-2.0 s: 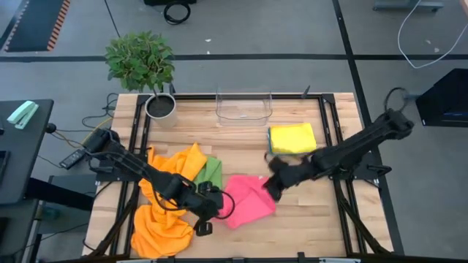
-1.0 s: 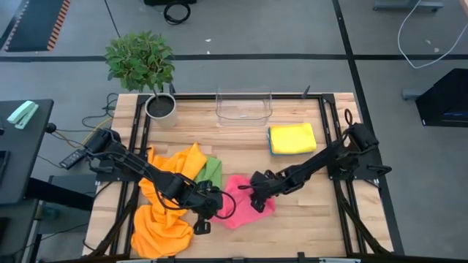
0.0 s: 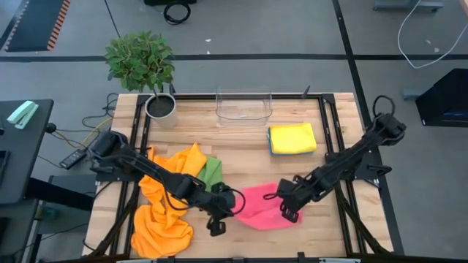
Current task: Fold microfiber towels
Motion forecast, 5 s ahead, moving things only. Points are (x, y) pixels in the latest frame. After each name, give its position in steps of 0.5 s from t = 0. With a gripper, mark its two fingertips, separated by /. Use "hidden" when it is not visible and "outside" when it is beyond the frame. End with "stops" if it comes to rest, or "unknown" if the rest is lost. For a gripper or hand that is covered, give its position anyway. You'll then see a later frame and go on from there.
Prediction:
pink towel: (267, 207) (266, 207) (266, 207) (267, 204) (273, 177) (280, 150) (268, 205) (270, 207) (268, 201) stops
robot's left gripper: (233, 215)/(233, 215) (232, 214)/(232, 214) (231, 214)/(231, 214) (233, 213)/(233, 213) (239, 168)/(239, 168) (240, 156)/(240, 156) (234, 224)/(234, 224) (237, 208)/(237, 208) (237, 183)/(238, 183) (236, 181)/(236, 181) (234, 176)/(236, 180)
robot's right gripper: (284, 204)/(284, 204) (280, 202)/(284, 195) (282, 205)/(285, 200) (284, 201)/(284, 201) (310, 167)/(310, 167) (319, 156)/(319, 156) (304, 230)/(304, 230) (306, 211)/(306, 211) (302, 195)/(302, 195) (303, 189)/(303, 189) (302, 190)/(305, 188)

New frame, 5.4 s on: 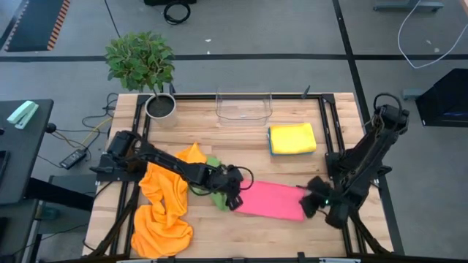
pink towel: (268, 200) (271, 200) (276, 197) (275, 197) (276, 199) (278, 199) (278, 201) (277, 205) stops
robot's left gripper: (239, 187)/(241, 192) (241, 202)/(242, 202) (262, 208)/(262, 208) (250, 200)/(250, 200) (252, 220)/(252, 220) (253, 203)/(253, 203) (248, 216)/(248, 216) (258, 229)/(258, 229) (247, 221)/(242, 225) (245, 218)/(239, 222) (243, 217)/(239, 219)
robot's right gripper: (298, 203)/(302, 199) (298, 217)/(299, 216) (303, 193)/(304, 193) (284, 209)/(284, 208) (299, 198)/(299, 198) (276, 214)/(276, 214) (272, 228)/(272, 228) (290, 243)/(291, 243) (273, 250)/(273, 249) (272, 252)/(272, 250) (270, 253)/(270, 243)

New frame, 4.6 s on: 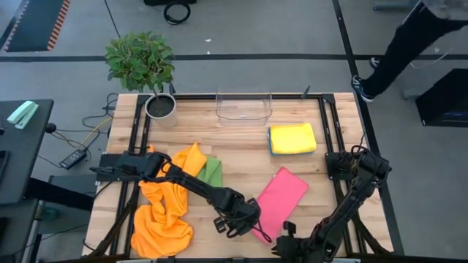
pink towel: (277, 205) (277, 206) (276, 206) (276, 207) (275, 208) (272, 213) (271, 213) (270, 210) (269, 205) (269, 200) (269, 198)
robot's left gripper: (245, 218)/(239, 222) (243, 217)/(240, 219) (243, 217)/(240, 219) (243, 218)/(241, 219) (245, 221)/(245, 221) (252, 227)/(252, 228) (257, 205)/(257, 206) (259, 194)/(259, 194) (260, 184)/(260, 185) (263, 181)/(263, 182) (267, 179)/(267, 180)
robot's right gripper: (272, 253)/(272, 250) (269, 251)/(269, 242) (264, 249)/(265, 240) (264, 245)/(265, 240) (275, 239)/(275, 239) (286, 235)/(286, 235) (286, 208)/(286, 208) (286, 202)/(287, 202) (286, 200)/(287, 198) (287, 197)/(291, 193) (285, 198)/(286, 198)

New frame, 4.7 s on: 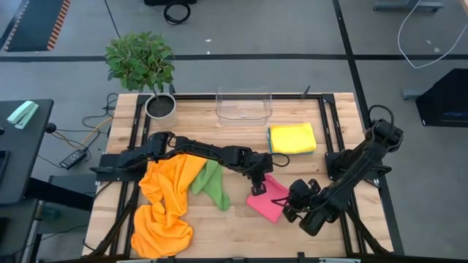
pink towel: (269, 199) (270, 198) (270, 198) (270, 198) (268, 196) (268, 192) (269, 192) (269, 192) (269, 192) (270, 191) (268, 186)
robot's left gripper: (264, 180)/(264, 180) (266, 179)/(266, 180) (258, 174)/(260, 180) (257, 205)/(257, 209) (255, 191)/(256, 193) (246, 188)/(247, 192) (246, 191)/(253, 196) (247, 187)/(256, 190) (247, 187)/(254, 190) (248, 190)/(249, 191) (254, 181)/(254, 181)
robot's right gripper: (286, 199)/(290, 195) (287, 195)/(287, 194) (287, 194)/(287, 194) (287, 196)/(287, 195) (288, 202)/(288, 202) (287, 200)/(287, 200) (286, 190)/(290, 188) (285, 190)/(291, 187) (278, 190)/(284, 188) (280, 188)/(280, 188) (279, 183)/(279, 183)

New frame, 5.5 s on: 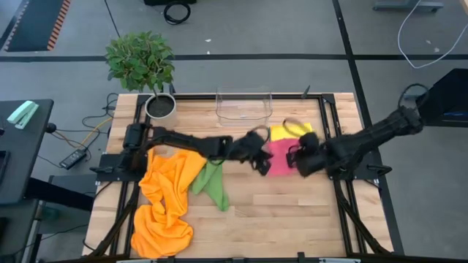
pink towel: (283, 157) (291, 144) (293, 138) stops
robot's left gripper: (271, 154)/(271, 154) (282, 134)/(282, 134) (276, 134)/(277, 135) (273, 130)/(277, 133) (280, 142)/(282, 145) (277, 145)/(278, 147) (246, 150)/(247, 153) (205, 165)/(206, 172) (199, 178)/(201, 187) (220, 200)/(216, 208) (230, 207)/(226, 215)
robot's right gripper: (296, 153)/(296, 153) (305, 132)/(306, 132) (302, 136)/(303, 136) (301, 135)/(306, 134) (300, 132)/(302, 132) (303, 137)/(303, 137) (296, 136)/(297, 136) (277, 166)/(277, 166) (264, 193)/(264, 193) (265, 200)/(265, 200) (270, 208)/(270, 208)

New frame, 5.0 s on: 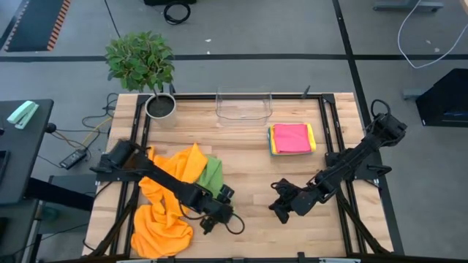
green towel: (210, 182) (210, 182) (214, 187) (232, 197) (258, 201) (256, 200) (256, 200) (257, 200) (266, 200) (265, 160) (261, 175)
orange towel: (166, 204) (166, 204) (168, 204) (173, 205) stops
robot's left gripper: (230, 207)/(226, 215) (228, 206)/(227, 214) (227, 212)/(228, 213) (253, 183)/(253, 183) (231, 187)/(231, 187) (223, 198)/(224, 198) (225, 198)/(225, 199) (225, 198)/(225, 198) (233, 191)/(233, 192) (239, 140)/(239, 141) (222, 194)/(222, 194)
robot's right gripper: (270, 208)/(270, 208) (271, 208)/(271, 208) (270, 206)/(270, 206) (272, 208)/(272, 208) (283, 215)/(283, 215) (266, 227)/(264, 219) (264, 221)/(264, 212) (264, 217)/(264, 217) (290, 190)/(290, 189) (314, 129)/(313, 128) (308, 182)/(308, 181)

